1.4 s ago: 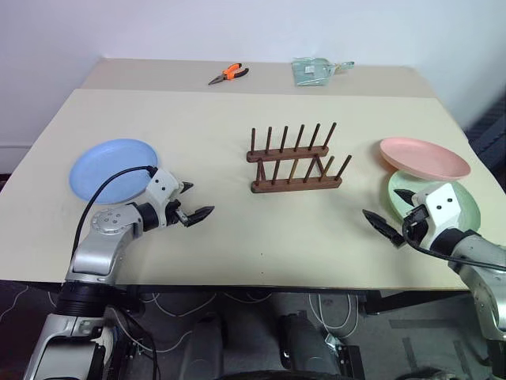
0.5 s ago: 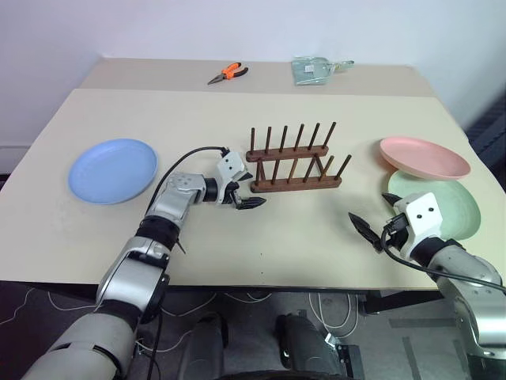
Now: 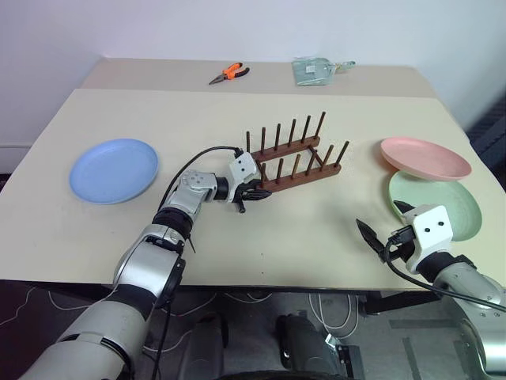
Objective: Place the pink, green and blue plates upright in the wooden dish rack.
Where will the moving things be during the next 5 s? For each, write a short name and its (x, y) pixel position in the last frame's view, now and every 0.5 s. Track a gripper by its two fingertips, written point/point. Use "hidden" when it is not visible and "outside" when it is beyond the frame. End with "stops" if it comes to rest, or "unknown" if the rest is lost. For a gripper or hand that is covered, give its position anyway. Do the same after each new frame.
wooden dish rack: (293, 157) (292, 165) (291, 173) (292, 170) (291, 167) (290, 164) stops
pink plate: (425, 158) (425, 158) (425, 158) (426, 156) (429, 143) (432, 131) (411, 105) (357, 110) (343, 133) (338, 138) (337, 138)
green plate: (435, 203) (435, 203) (435, 203) (435, 203) (435, 203) (435, 203) (435, 203) (435, 203) (435, 203) (435, 203) (448, 162)
left gripper: (267, 184)/(273, 192) (264, 193)/(269, 199) (262, 201)/(265, 206) (262, 197)/(265, 200) (265, 198)/(269, 201) (268, 200)/(272, 202) (262, 195)/(265, 197) (258, 192)/(261, 195) (254, 192)/(258, 194) (261, 197)/(264, 199) (261, 197)/(264, 200)
right gripper: (356, 218)/(393, 201) (344, 215)/(370, 203) (333, 211)/(346, 204) (333, 200)/(338, 196) (369, 187)/(372, 182) (405, 173)/(406, 168) (394, 146)/(397, 141) (346, 140)/(355, 134) (346, 147)/(363, 134) (374, 209)/(401, 194) (408, 184)/(415, 179)

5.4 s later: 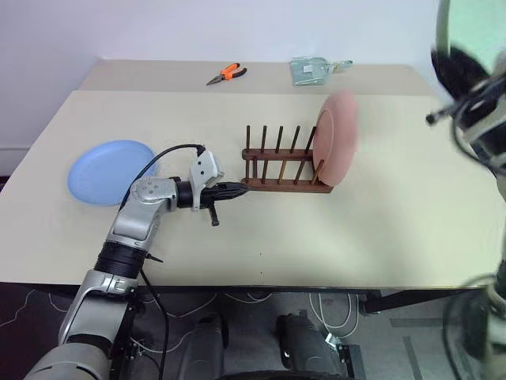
green plate: (481, 17) (406, 67) (331, 116) (299, 136) stops
blue plate: (114, 171) (114, 171) (114, 171) (114, 171) (114, 171) (114, 171) (161, 135) (209, 100) (219, 77) (236, 86) (251, 114)
left gripper: (247, 186)/(250, 188) (245, 186)/(248, 189) (243, 187)/(246, 189) (226, 168)/(238, 188) (36, 145)/(66, 136) (83, 186)/(86, 190) (123, 130)/(126, 133) (164, 74)/(167, 77) (105, 81)/(138, 85) (139, 125)/(170, 135) (189, 154)/(212, 169)
right gripper: (432, 51)/(443, 44) (377, 70)/(387, 66) (323, 89)/(331, 88) (298, 92)/(333, 76) (261, 165)/(285, 121) (254, 170)/(276, 126) (237, 166)/(247, 139) (221, 161)/(218, 151) (212, 136)/(214, 129) (223, 117)/(234, 114) (238, 115)/(252, 114)

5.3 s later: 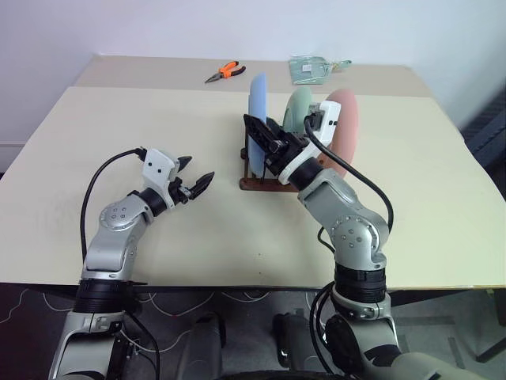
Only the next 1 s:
blue plate: (257, 125) (261, 137) (259, 135)
left gripper: (192, 157)/(215, 172) (196, 155)/(219, 170) (180, 158)/(202, 173)
right gripper: (244, 114)/(258, 114) (240, 104)/(278, 73) (368, 146)/(412, 121)

